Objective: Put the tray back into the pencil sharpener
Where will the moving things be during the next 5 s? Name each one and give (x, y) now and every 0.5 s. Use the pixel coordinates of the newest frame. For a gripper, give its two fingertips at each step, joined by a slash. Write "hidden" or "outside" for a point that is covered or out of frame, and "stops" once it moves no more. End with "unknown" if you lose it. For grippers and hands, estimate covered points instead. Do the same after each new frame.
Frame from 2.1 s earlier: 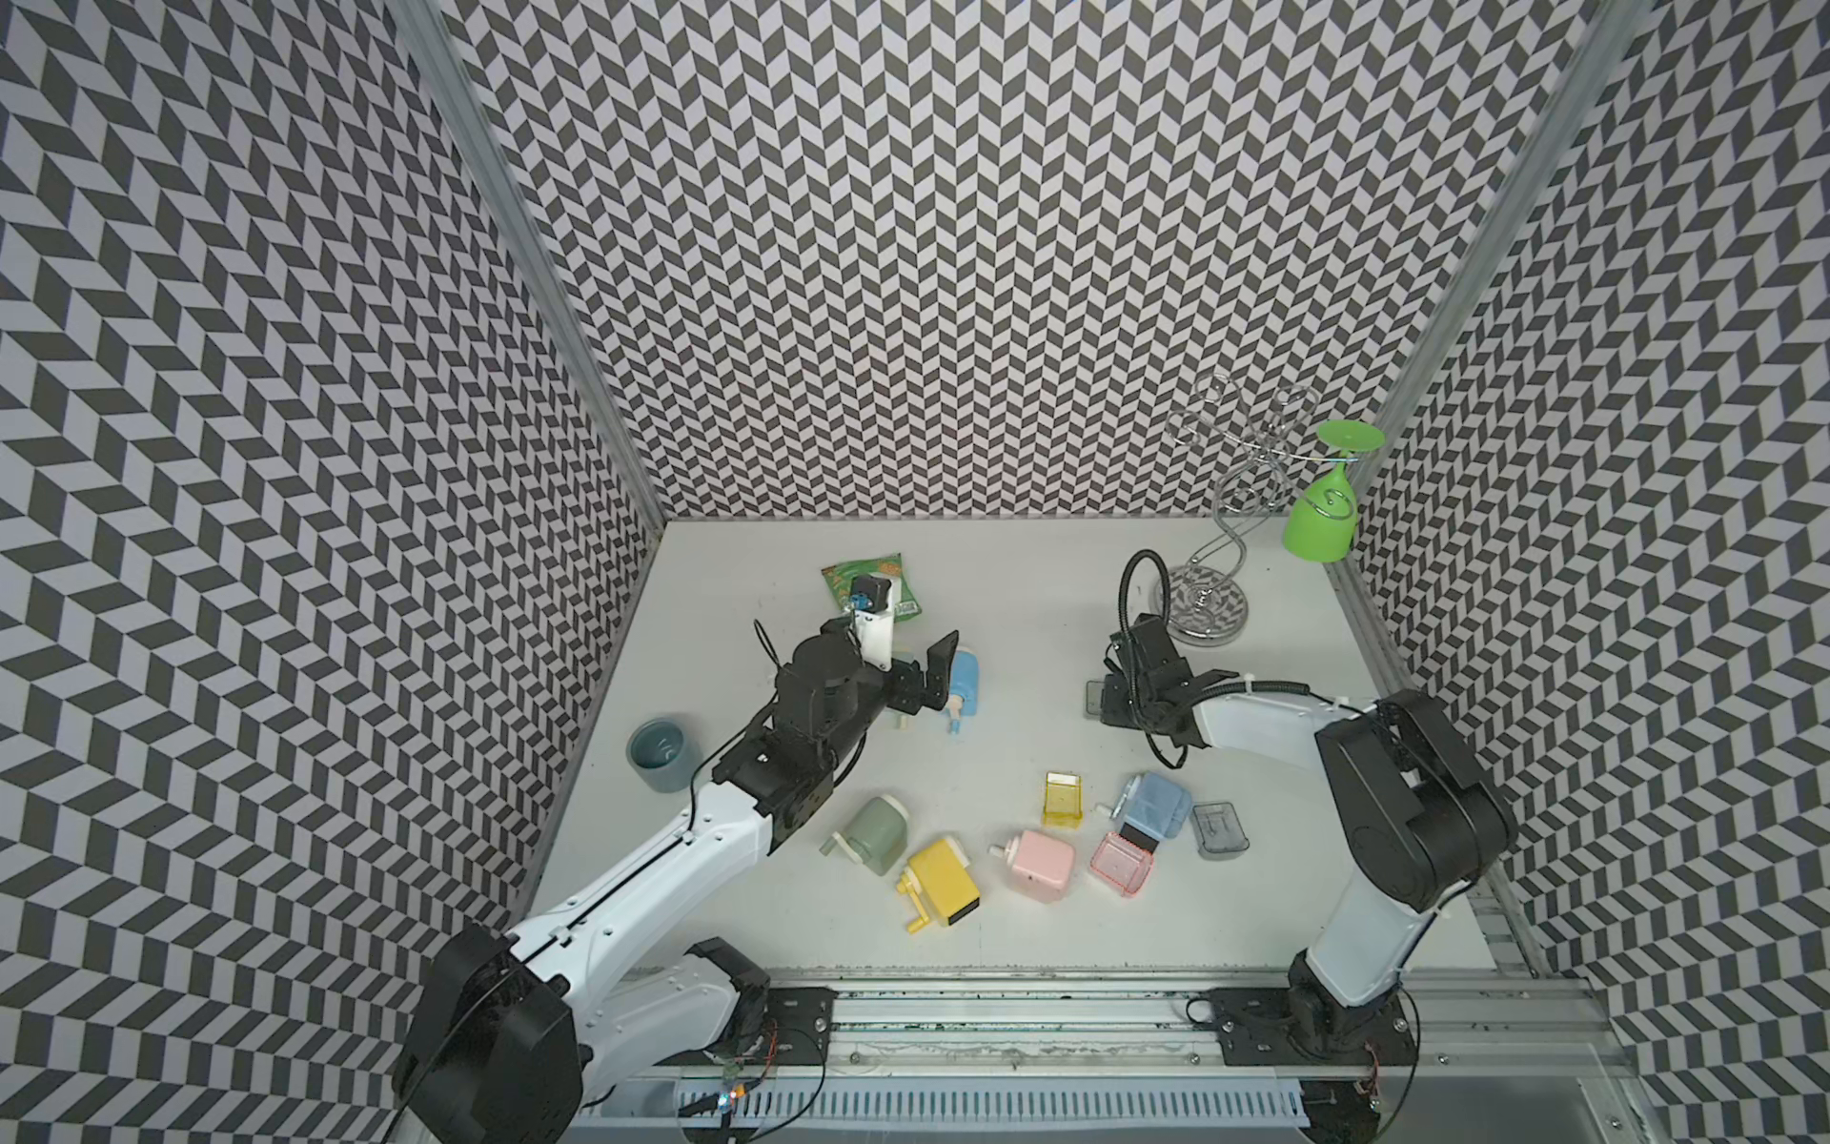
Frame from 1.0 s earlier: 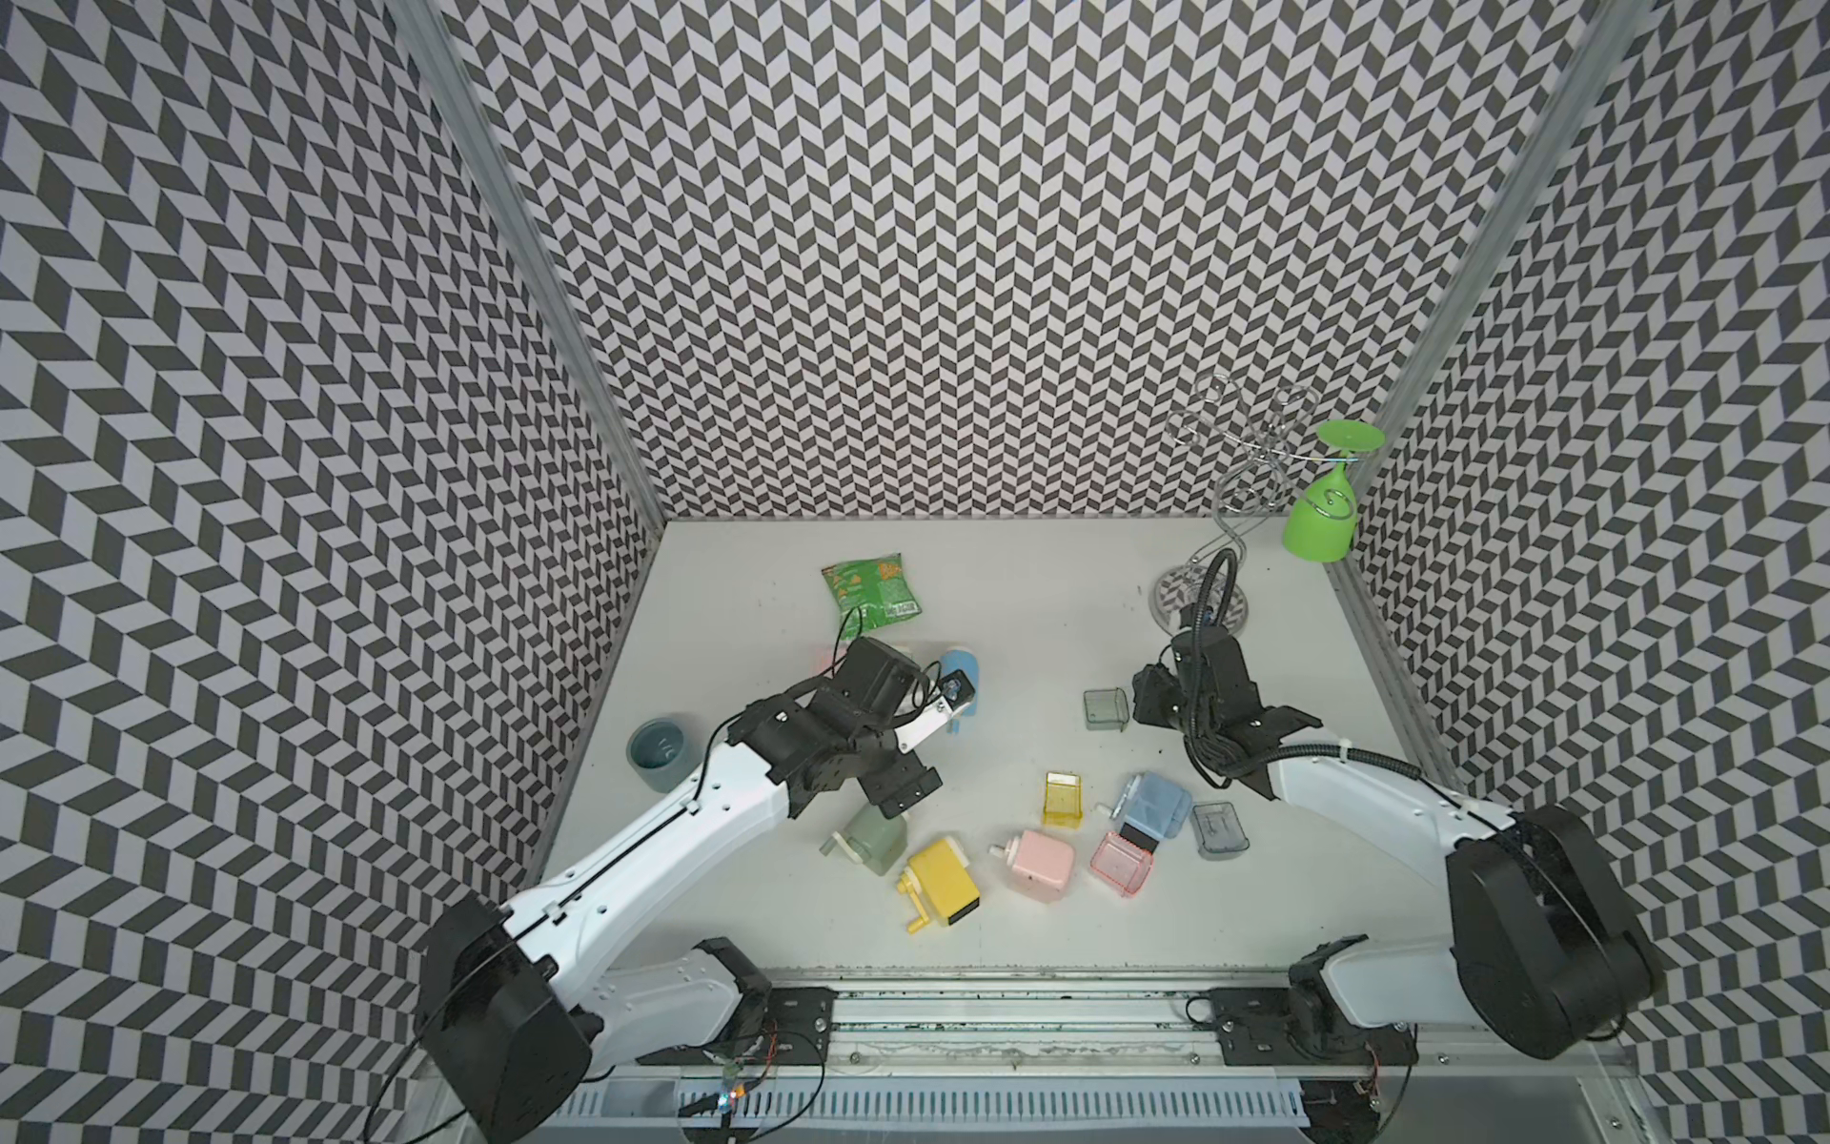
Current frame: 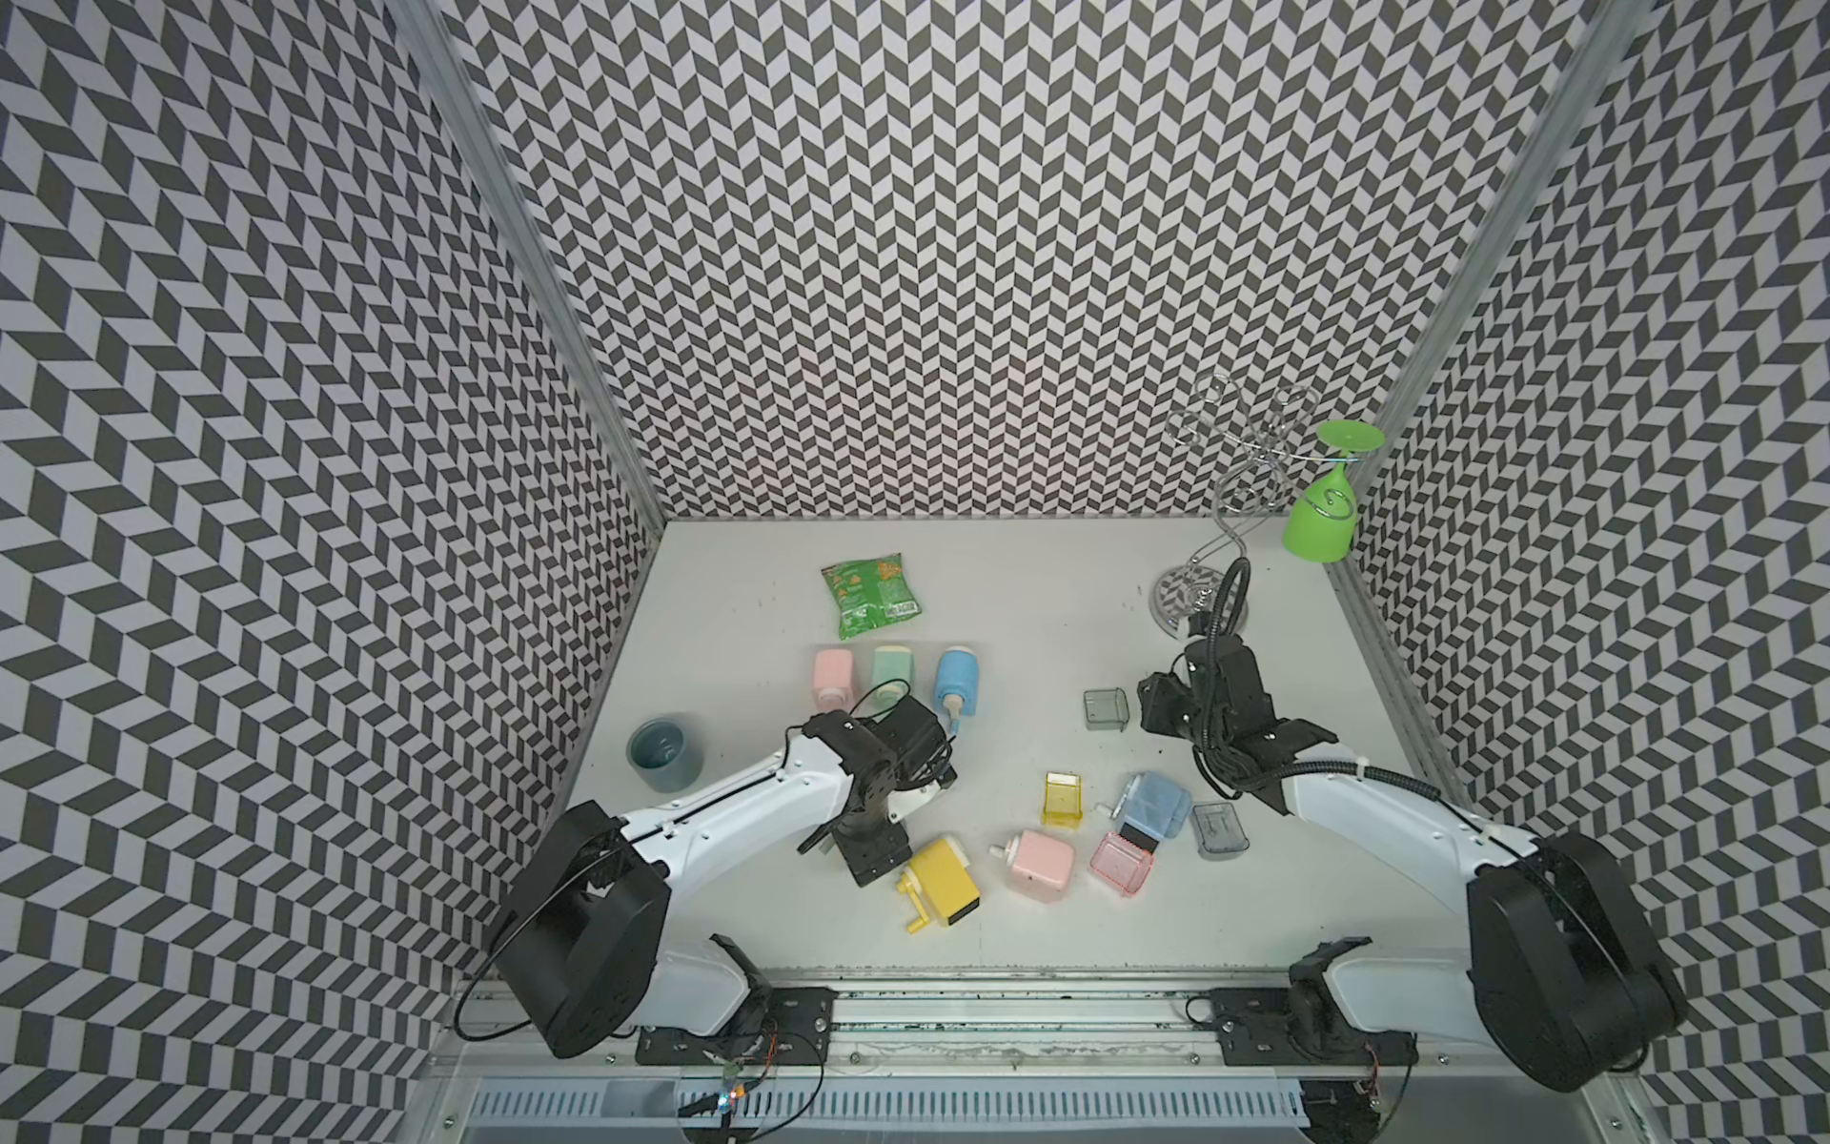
grey-green pencil sharpener: (872, 835) (872, 835) hidden (1032, 701) stops
left gripper: (864, 872)/(904, 849) (864, 869)/(904, 847) (852, 852)/(898, 829) (977, 758)/(994, 725) (1023, 719)/(1029, 682) (1023, 720)/(1028, 681) (1021, 721)/(1027, 681) (1024, 721)/(1029, 681) stops
right gripper: (1144, 721)/(1141, 684) (1144, 718)/(1141, 681) (1144, 718)/(1141, 681) (1162, 714)/(1157, 677) (1166, 714)/(1159, 680) (1160, 717)/(1152, 687) (1145, 723)/(1134, 700) (1128, 713)/(1122, 695) (1115, 715)/(1109, 701) stops

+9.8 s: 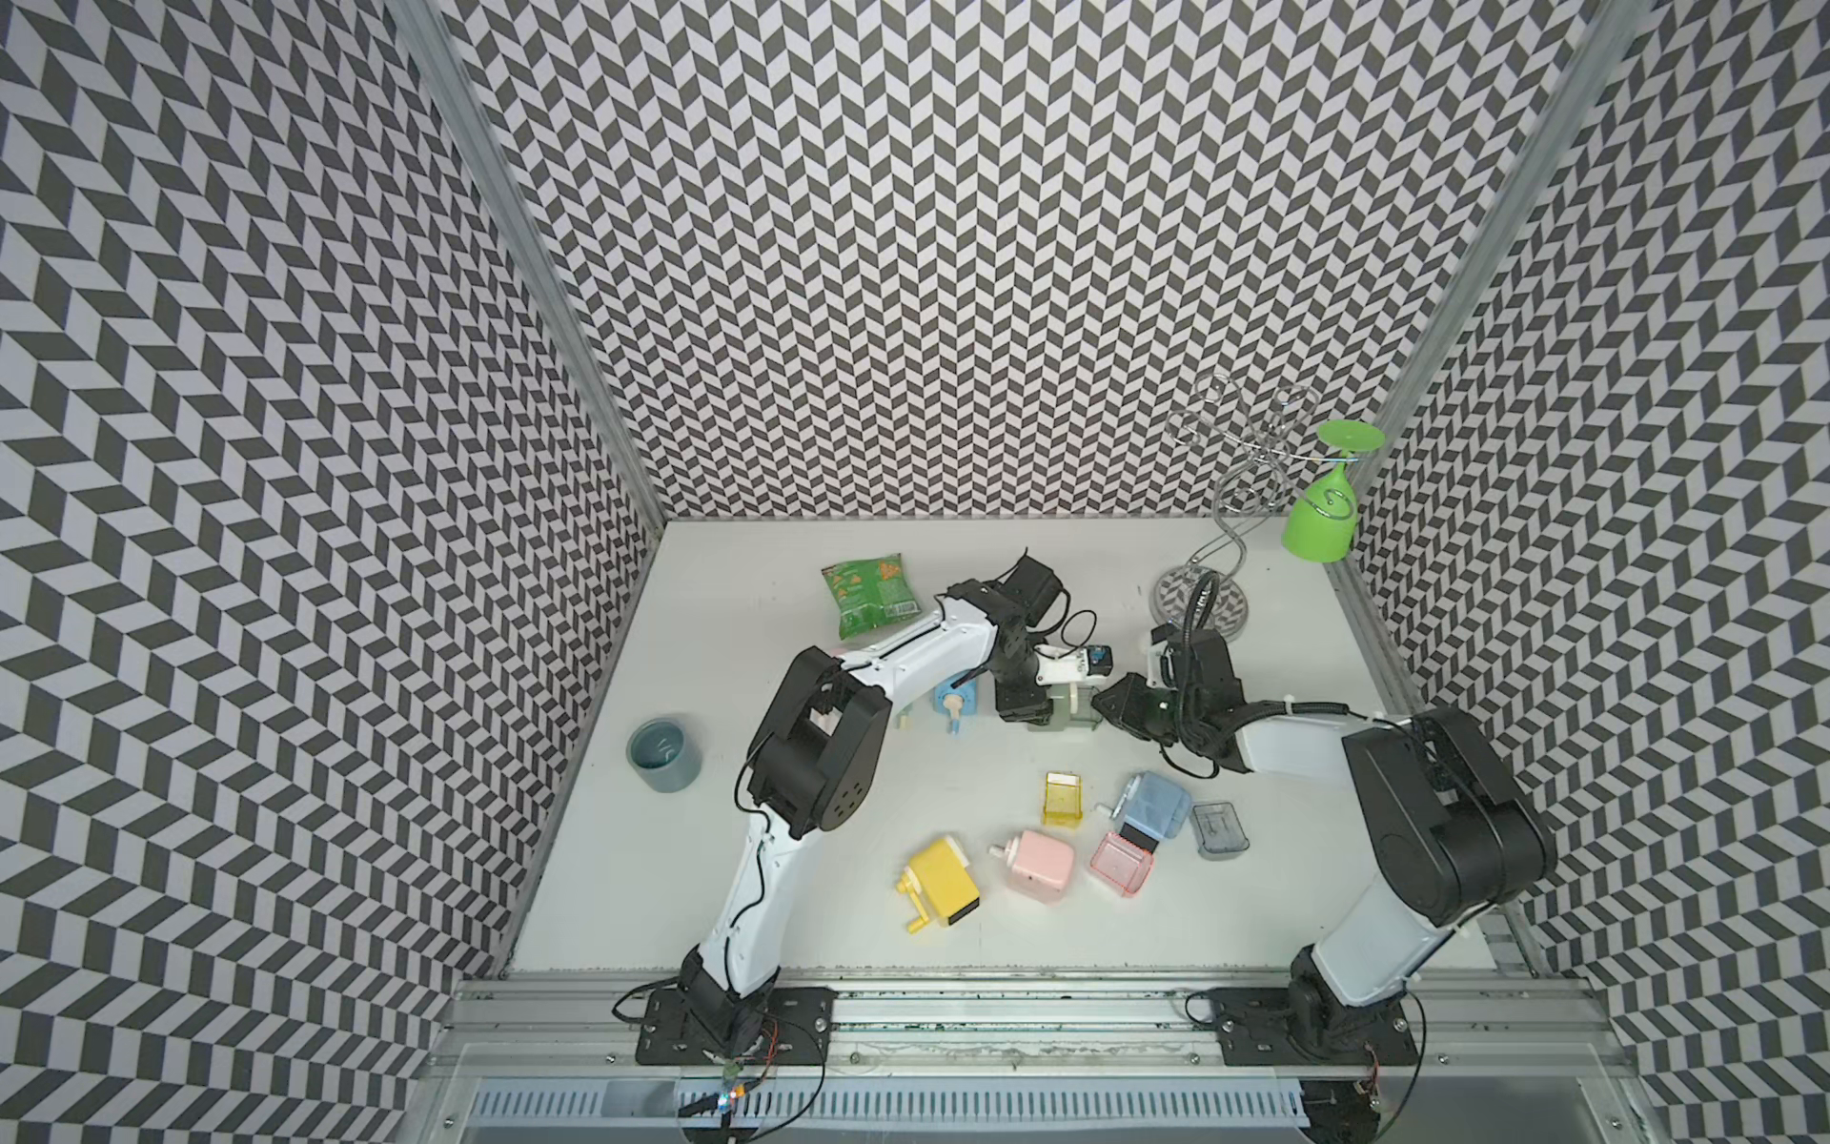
left gripper: (1035, 724)/(1035, 684) (1035, 724)/(1035, 684) (1035, 724)/(1035, 684) (1033, 721)/(1033, 681) (1029, 719)/(1031, 681) (1028, 718)/(1029, 681) (1038, 718)/(1032, 681) (1052, 701)/(1084, 669) (1047, 695)/(1084, 698) (1043, 706)/(1080, 709) (1043, 712)/(1080, 715)
right gripper: (1098, 712)/(1092, 701) (1112, 710)/(1107, 698) (1095, 716)/(1089, 705) (1085, 718)/(1079, 706) (1078, 714)/(1074, 702) (1073, 710)/(1071, 699) (1104, 704)/(1098, 692) (1147, 695)/(1138, 678) (1167, 698)/(1158, 675) stops

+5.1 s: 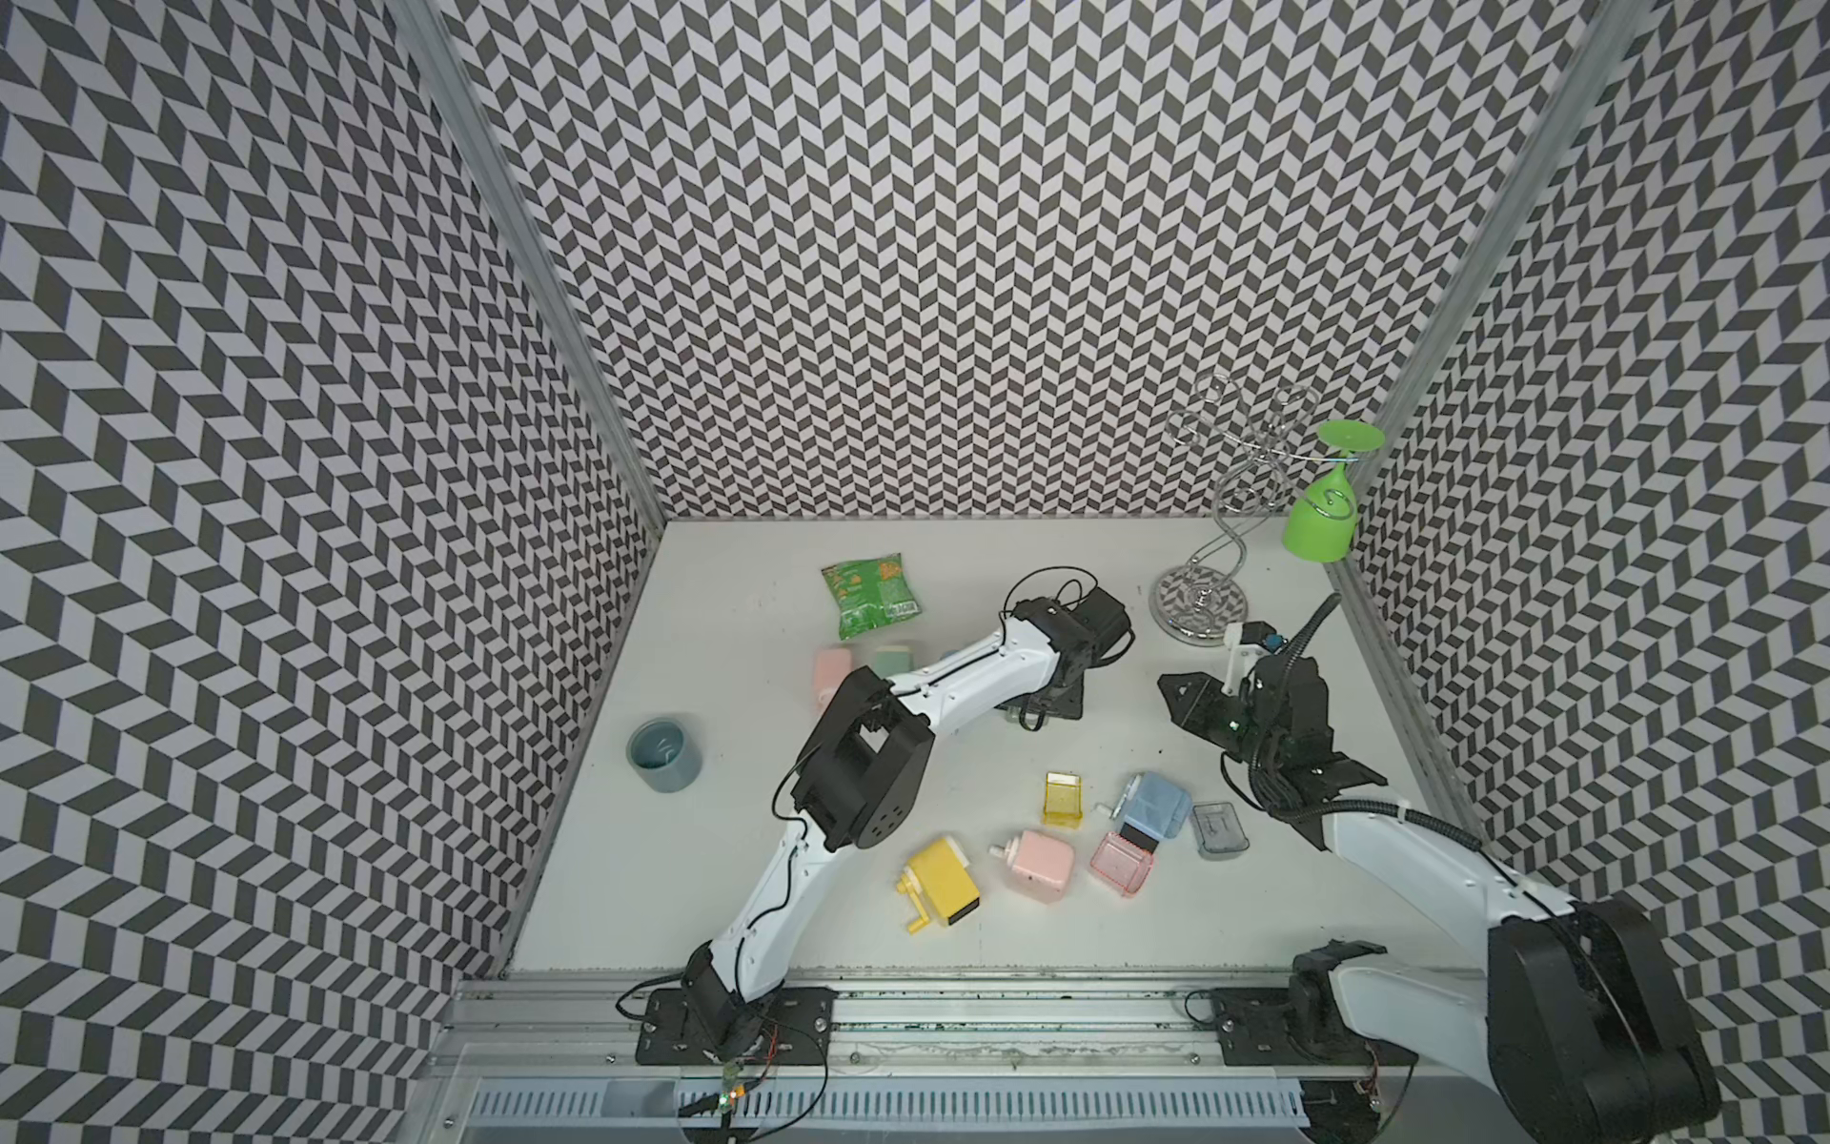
left gripper: (1044, 712)/(1081, 715) (1034, 708)/(1086, 705) (1008, 715)/(1059, 684) (956, 715)/(993, 657) (906, 721)/(931, 642) (894, 737)/(921, 660) (912, 753)/(937, 674) (966, 803)/(963, 710) (1001, 837)/(984, 736) (1008, 847)/(998, 747) (1015, 851)/(1006, 751)
right gripper: (1167, 698)/(1158, 675) (1168, 702)/(1160, 678) (1161, 711)/(1155, 683) (1088, 718)/(1098, 693) (1024, 746)/(1046, 719) (1031, 805)/(1055, 773) (1045, 839)/(1070, 812) (1096, 860)/(1104, 825) (1129, 874)/(1125, 835) stops

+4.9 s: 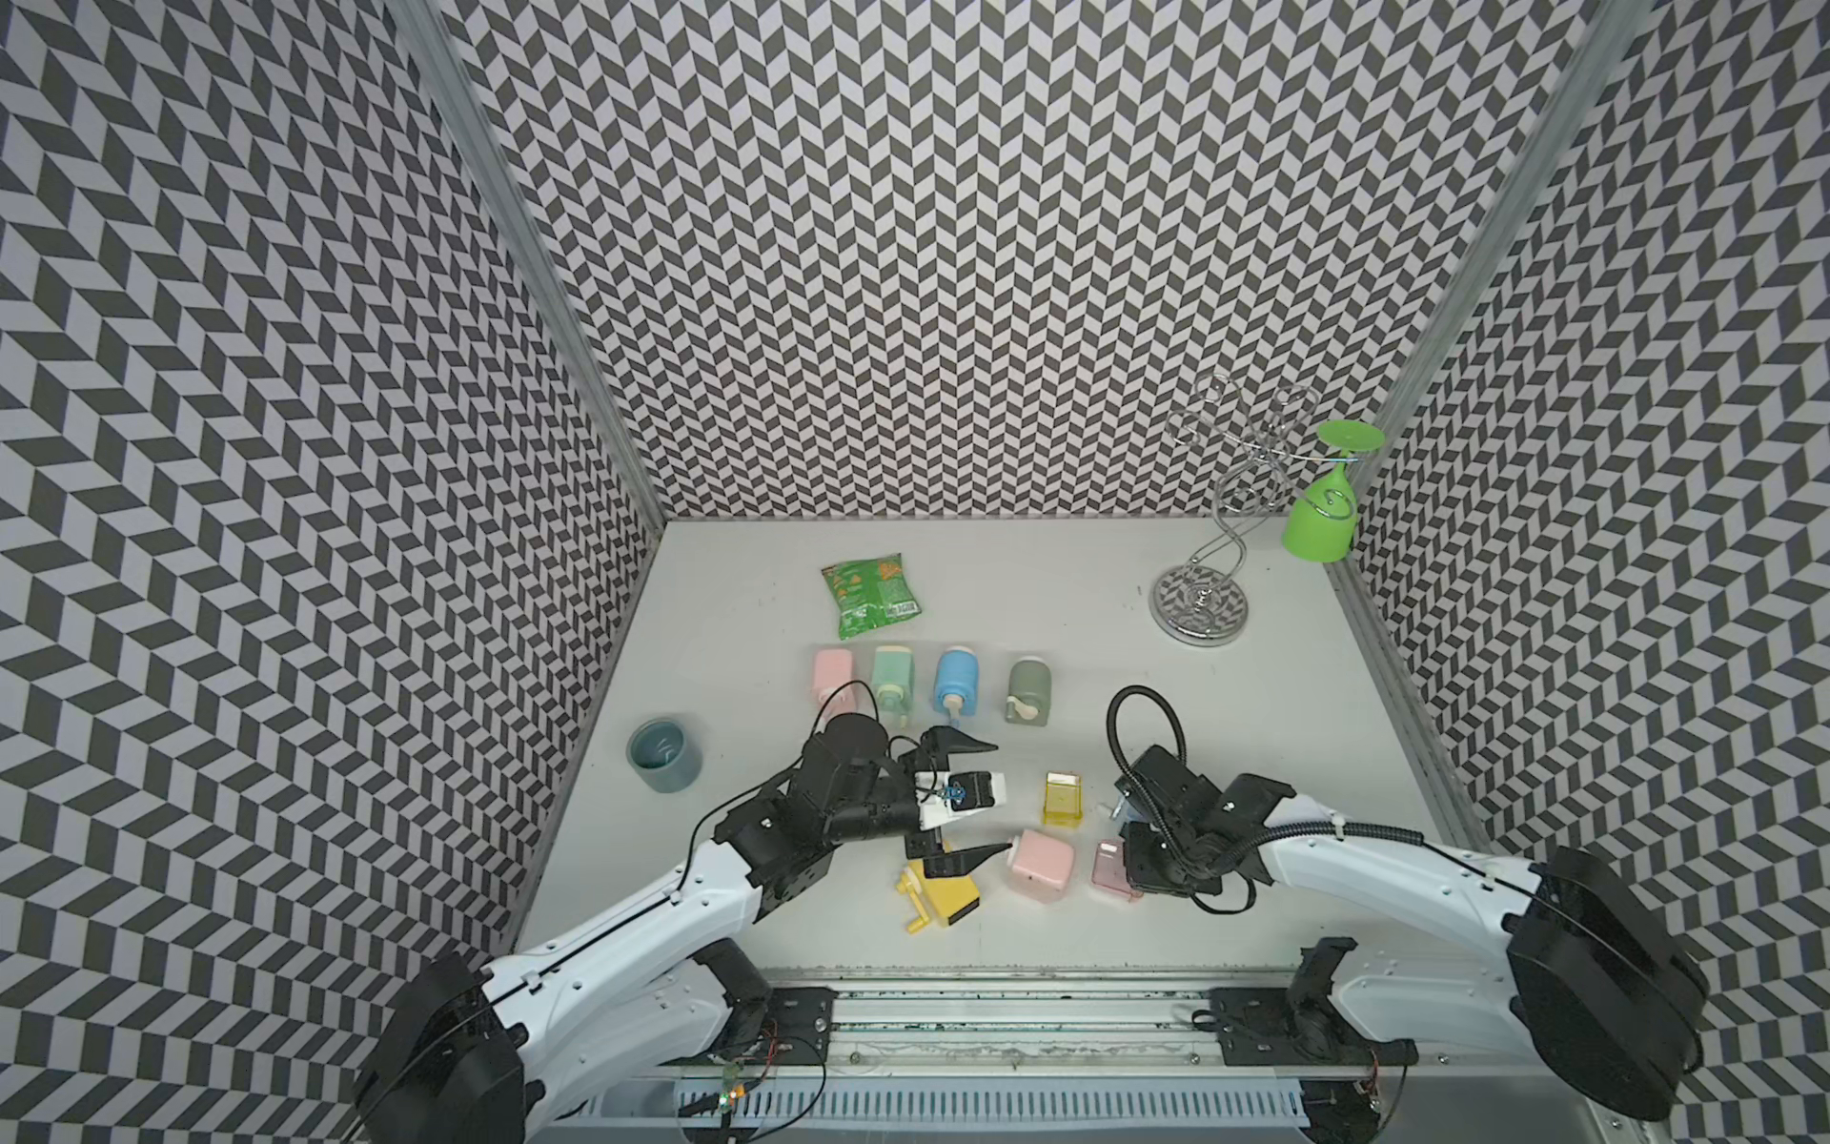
left gripper: (1012, 847)/(1001, 746) (1024, 871)/(1027, 770) (1036, 892)/(1049, 799) (1040, 899)/(1053, 825) (1035, 894)/(1044, 835) (1042, 893)/(1044, 840) (1055, 894)/(1051, 843) (1062, 890)/(1056, 840) stops

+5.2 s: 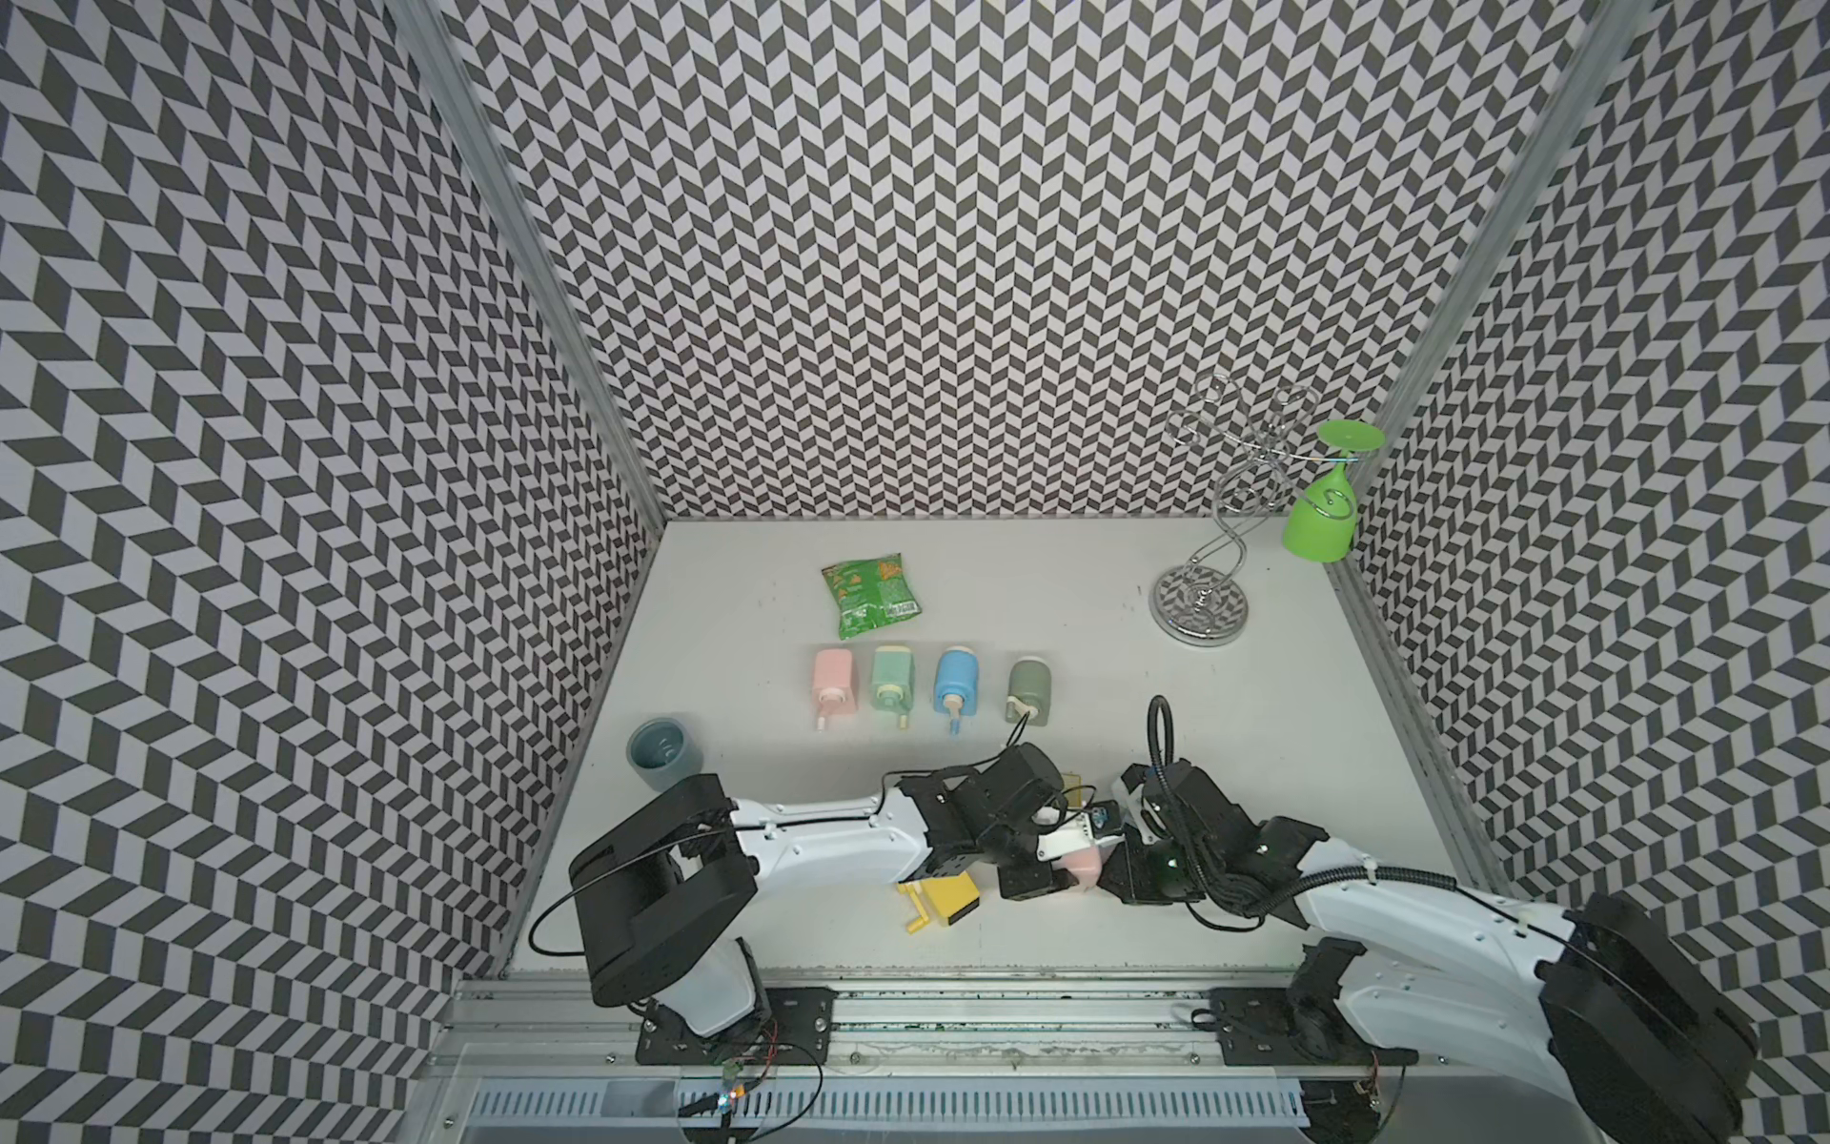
pink pencil sharpener: (1069, 861) (1064, 827) (926, 721) (812, 702) (768, 691) stops
clear pink tray: (1084, 864) (1078, 827) hidden hidden hidden hidden hidden hidden hidden (772, 672) (772, 672)
left gripper: (1072, 884)/(1055, 835) (1067, 852)/(1047, 804) (935, 752)/(906, 715) (827, 719)/(819, 674) (786, 701)/(786, 654) (791, 697)/(791, 649) (792, 695)/(792, 648) (794, 692)/(794, 644) (791, 676)/(791, 620) (792, 664)/(799, 594) (812, 681)/(826, 609)
right gripper: (1101, 884)/(1101, 861) (1135, 829)/(1124, 792) (1147, 818)/(1132, 778) (1142, 818)/(1128, 780) (1140, 815)/(1125, 777) (1137, 812)/(1122, 775) (1134, 811)/(1120, 774) (1129, 808)/(1115, 771) (1117, 806)/(1102, 770) (1087, 809)/(1074, 775) (1075, 815)/(1067, 778)

